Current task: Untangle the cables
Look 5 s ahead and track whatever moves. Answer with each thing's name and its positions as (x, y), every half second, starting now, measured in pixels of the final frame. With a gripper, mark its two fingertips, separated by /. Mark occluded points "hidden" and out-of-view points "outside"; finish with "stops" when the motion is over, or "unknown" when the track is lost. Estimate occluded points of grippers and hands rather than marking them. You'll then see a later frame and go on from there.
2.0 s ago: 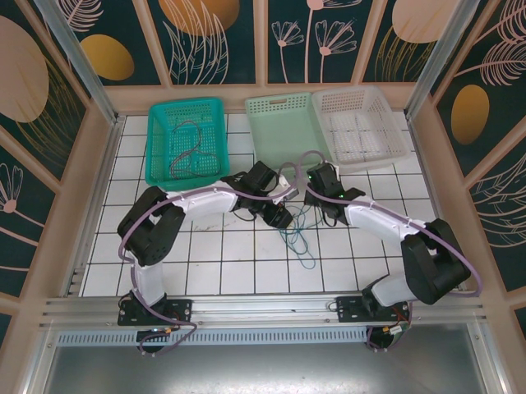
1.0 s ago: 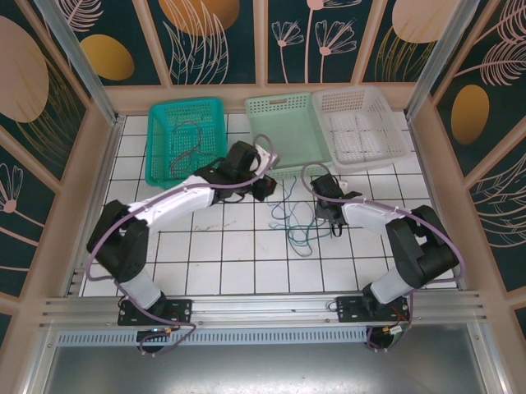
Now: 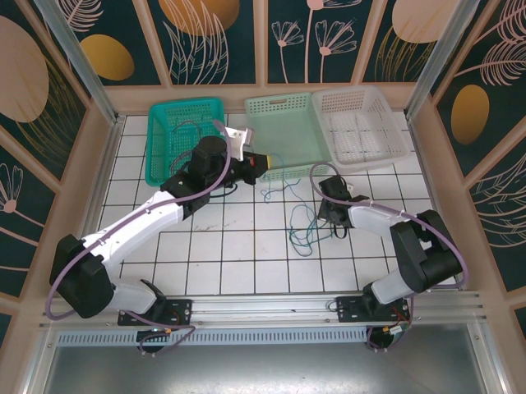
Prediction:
blue cable: (282, 182) (281, 173) (270, 161) (279, 166) (276, 162) (276, 158) (277, 156) (276, 153) (271, 129) (265, 99) (283, 104)
robot's left gripper: (269, 158)/(269, 158) (266, 144)/(267, 144) (263, 114)/(263, 114) (266, 122)/(267, 122) (271, 120)/(272, 120) (274, 117)/(274, 117) (276, 117)/(277, 117) (275, 111)/(275, 111) (271, 107)/(271, 107) (243, 61)/(243, 61) (267, 58)/(267, 58)
robot's right gripper: (332, 213)/(333, 213) (333, 213)/(333, 213) (333, 213)/(333, 213) (317, 195)/(333, 197) (292, 196)/(307, 191) (279, 200)/(293, 192) (277, 189)/(292, 180) (269, 185)/(281, 178) (272, 184)/(272, 183) (289, 205)/(290, 205) (308, 209)/(309, 209)

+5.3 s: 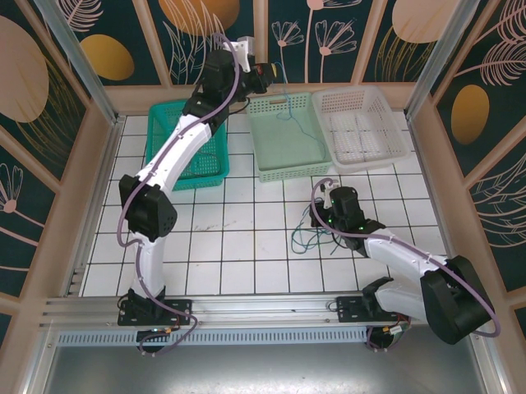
blue cable: (298, 113) (293, 137) (289, 161) (290, 153) (286, 144) (284, 142) (281, 141) stops
robot's left gripper: (271, 67)/(272, 67) (277, 103)/(281, 103) (259, 130)/(281, 127) (241, 129)/(265, 130) (240, 165)/(263, 170) (258, 186)/(276, 193) (260, 184)/(280, 192) (261, 187)/(283, 195) stops
robot's right gripper: (312, 206)/(313, 206) (309, 204)/(310, 204) (306, 188)/(307, 188) (308, 142)/(309, 143) (297, 119)/(297, 119) (295, 120)/(299, 125) (293, 132)/(308, 140) (333, 195)/(346, 199) (338, 213)/(350, 217) (335, 223)/(348, 226) (331, 215)/(348, 218)

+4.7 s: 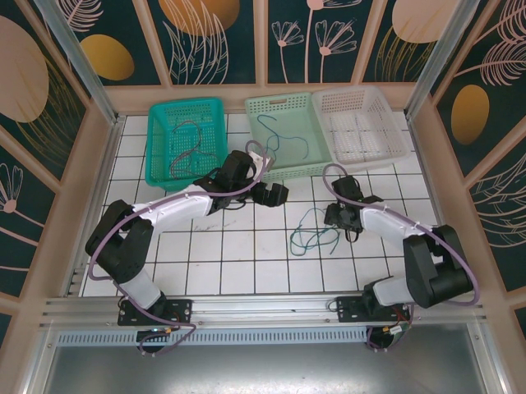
blue cable: (314, 231) (313, 230) (316, 229) (311, 222) (307, 214) (304, 210) (304, 211) (302, 209) (300, 203) (300, 196) (299, 188)
green cable: (316, 239) (316, 235) (319, 231) (314, 219) (310, 208) (307, 201) (307, 199) (303, 197) (301, 192) (301, 184) (301, 177)
robot's left gripper: (265, 185)/(286, 193) (264, 184)/(285, 192) (263, 184)/(285, 192) (275, 185)/(291, 194) (286, 197)/(296, 206) (294, 203)/(295, 204) (294, 201)/(295, 201) (289, 199)/(290, 199) (289, 189)/(290, 190) (290, 185)/(291, 185) (289, 184)/(290, 185)
robot's right gripper: (332, 218)/(351, 222) (332, 213)/(341, 214) (333, 207)/(333, 207) (327, 177)/(327, 177) (324, 174)/(324, 174) (323, 173)/(324, 173) (332, 187)/(332, 187) (329, 191)/(340, 202) (322, 200)/(331, 207) (303, 195)/(311, 201) (298, 196)/(303, 200)

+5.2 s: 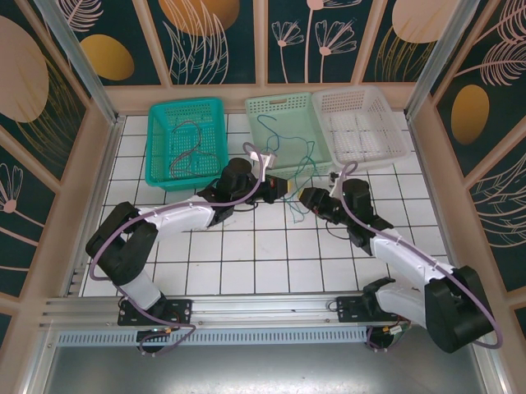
blue cable: (299, 185) (300, 186) (305, 206) (306, 211) (306, 211) (307, 211) (305, 207) (302, 205) (303, 208) (305, 209) (311, 206)
green cable: (301, 174) (302, 176) (307, 191) (308, 195) (309, 196) (309, 196) (302, 186) (297, 175) (302, 184) (308, 192) (306, 193)
robot's left gripper: (289, 183)/(290, 183) (289, 182)/(290, 182) (272, 185)/(292, 193) (286, 187)/(301, 198) (298, 213)/(306, 226) (304, 212)/(305, 213) (273, 174)/(273, 174) (264, 170)/(265, 170) (284, 191)/(284, 191) (286, 199)/(286, 200) (285, 198)/(285, 198)
robot's right gripper: (299, 194)/(304, 198) (300, 202)/(301, 202) (309, 215)/(310, 215) (310, 219)/(311, 219) (312, 216)/(313, 216) (311, 216)/(312, 216) (321, 222)/(321, 223) (322, 225)/(323, 225) (316, 223)/(317, 223) (318, 221)/(319, 221) (326, 220)/(327, 220)

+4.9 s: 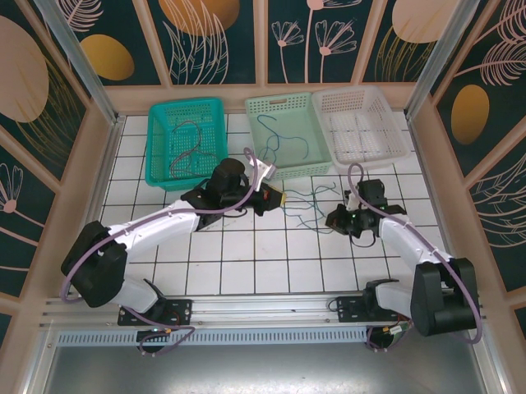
blue cable: (311, 207) (313, 203) (314, 208) (315, 216) stops
green cable: (308, 193) (295, 194) (288, 196) (292, 194) (298, 193) (303, 190) (309, 189) (312, 186) (316, 181) (306, 141) (299, 144)
robot's left gripper: (285, 196)/(285, 197) (276, 197)/(277, 197) (267, 200)/(268, 200) (273, 193)/(273, 193) (284, 191)/(284, 191) (292, 195)/(292, 196) (293, 207)/(294, 207) (300, 208)/(300, 209) (305, 196)/(305, 196) (297, 164)/(297, 164) (294, 165)/(294, 165)
robot's right gripper: (326, 224)/(326, 224) (333, 217)/(333, 217) (333, 223)/(340, 227) (329, 197)/(342, 209) (315, 186)/(328, 197) (319, 171)/(320, 172) (330, 157)/(330, 158) (326, 150)/(326, 151) (325, 136)/(336, 150) (302, 164)/(320, 166) (292, 170)/(311, 165)

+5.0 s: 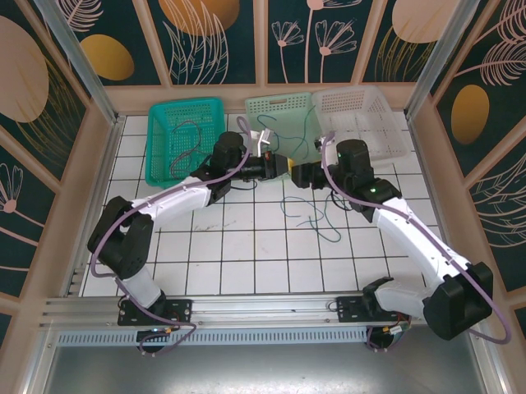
green cable: (299, 144) (306, 147) (311, 147) (311, 143) (317, 144) (335, 160) (340, 157) (343, 150) (345, 143) stops
robot's left gripper: (294, 165)/(294, 165) (297, 168)/(298, 168) (300, 167)/(301, 166) (301, 165)/(301, 165) (304, 155)/(304, 155) (285, 149)/(302, 147) (270, 166)/(290, 165) (269, 168)/(290, 167) (269, 169)/(290, 168) (267, 173)/(288, 174) (265, 183)/(284, 187)
robot's right gripper: (292, 170)/(311, 165) (296, 174)/(314, 166) (298, 185)/(316, 173) (294, 187)/(309, 175) (293, 182)/(294, 182) (324, 158)/(325, 158) (339, 137)/(340, 137) (339, 138)/(340, 138) (334, 143)/(344, 142) (337, 137)/(355, 139) (327, 193)/(343, 199)

